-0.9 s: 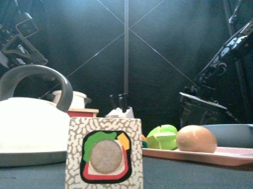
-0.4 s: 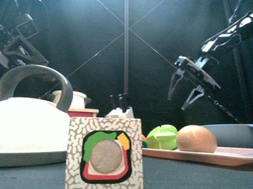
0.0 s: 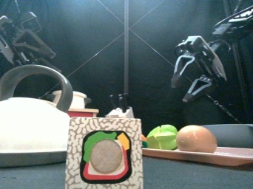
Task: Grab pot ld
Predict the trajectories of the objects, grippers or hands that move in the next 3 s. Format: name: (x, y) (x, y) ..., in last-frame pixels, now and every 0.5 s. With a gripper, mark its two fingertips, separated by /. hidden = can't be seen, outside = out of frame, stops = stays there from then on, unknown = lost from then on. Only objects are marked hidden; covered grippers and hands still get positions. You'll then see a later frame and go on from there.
left gripper: (54, 56)/(60, 72) (63, 54)/(64, 71) (62, 54)/(63, 71) (58, 55)/(60, 71) (53, 56)/(56, 71) stops
right gripper: (173, 87)/(184, 101) (181, 87)/(194, 103) (237, 63)/(252, 87) outside outside outside outside

